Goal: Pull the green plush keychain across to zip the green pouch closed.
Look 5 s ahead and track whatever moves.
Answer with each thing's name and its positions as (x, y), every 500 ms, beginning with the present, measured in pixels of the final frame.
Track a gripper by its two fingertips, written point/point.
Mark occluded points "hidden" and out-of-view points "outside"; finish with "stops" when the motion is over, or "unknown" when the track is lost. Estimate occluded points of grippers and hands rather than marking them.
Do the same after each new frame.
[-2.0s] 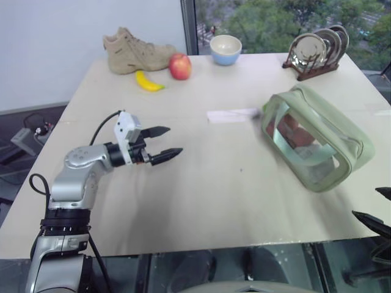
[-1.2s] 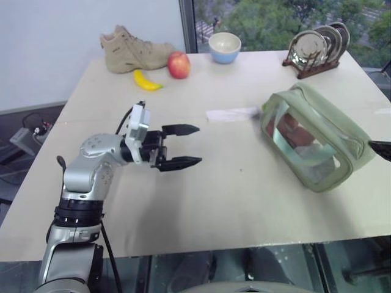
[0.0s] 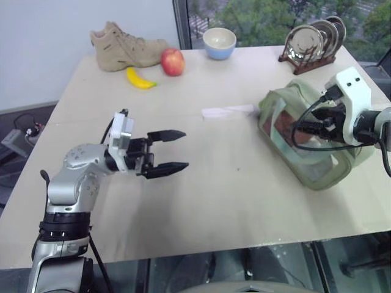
green zippered pouch: (316, 137) (288, 122) (268, 135) (264, 139) (270, 141) (272, 141) (272, 142) (272, 142) (272, 142) (272, 142) (270, 145)
green plush keychain: (267, 110) (238, 98) (208, 135) (208, 138) (209, 138) (211, 137) (211, 135) (210, 132) (211, 128) (214, 93) (243, 114)
left gripper: (186, 134)/(189, 164) (191, 129)/(197, 159) (175, 142)/(185, 166) (173, 141)/(186, 164) (182, 136)/(195, 158) (190, 132)/(201, 154) (196, 126)/(211, 145) (203, 131)/(213, 150) (210, 138)/(211, 140) (204, 96)/(203, 103) (231, 87)/(230, 114)
right gripper: (312, 112)/(291, 125) (294, 104)/(283, 114) (265, 115)/(261, 124) (256, 121)/(258, 140) (264, 121)/(260, 140) (265, 124)/(261, 133) (266, 126)/(261, 133) (266, 127)/(261, 134) (266, 127)/(260, 134) (265, 126)/(260, 133) (261, 126)/(256, 134)

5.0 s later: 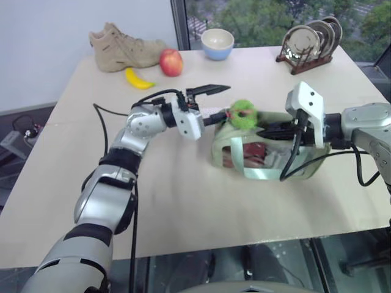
green zippered pouch: (270, 145) (266, 143) (265, 142) (267, 142) (269, 142) (269, 142) (269, 142) (269, 142) (269, 140) (267, 136) (264, 132)
green plush keychain: (243, 114) (239, 114) (236, 113) (237, 114) (238, 109) (238, 107) (237, 106) (233, 104) (245, 97) (271, 83) (297, 73)
left gripper: (231, 87)/(230, 114) (197, 74)/(210, 101) (205, 124)/(212, 143) (203, 136)/(213, 154) (214, 142)/(218, 145) (215, 140)/(218, 143) (215, 139)/(218, 142) (215, 139)/(218, 142) (215, 137)/(218, 139) (213, 134)/(216, 136) (211, 130)/(214, 133)
right gripper: (261, 126)/(256, 134) (259, 126)/(254, 134) (258, 127)/(252, 134) (258, 126)/(253, 133) (256, 124)/(253, 139) (261, 92)/(256, 113) (246, 95)/(249, 112) (236, 94)/(241, 104) (249, 85)/(253, 92) (280, 70)/(283, 77) (311, 59)/(312, 67)

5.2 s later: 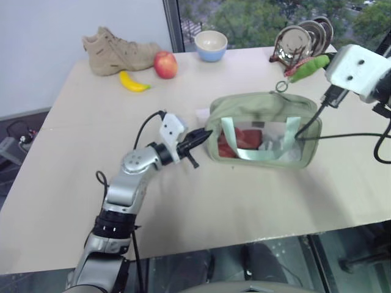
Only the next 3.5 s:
green zippered pouch: (263, 130) (256, 127) (254, 128) (251, 130) (250, 133) (246, 124) (241, 116) (241, 118)
green plush keychain: (309, 68) (325, 99) (320, 122) (316, 145) (304, 162) (304, 145) (300, 138) (293, 145)
left gripper: (210, 129)/(213, 131) (204, 124)/(207, 126) (202, 121)/(205, 123) (200, 118)/(203, 120) (199, 116)/(202, 118) (196, 113)/(199, 115) (193, 112)/(196, 114) (186, 119)/(200, 128)
right gripper: (325, 54)/(325, 62) (341, 96)/(339, 103) (334, 122)/(331, 127) (327, 148)/(323, 152) (311, 164)/(308, 169) (309, 146)/(306, 151) (305, 139)/(301, 143) (318, 135)/(300, 150)

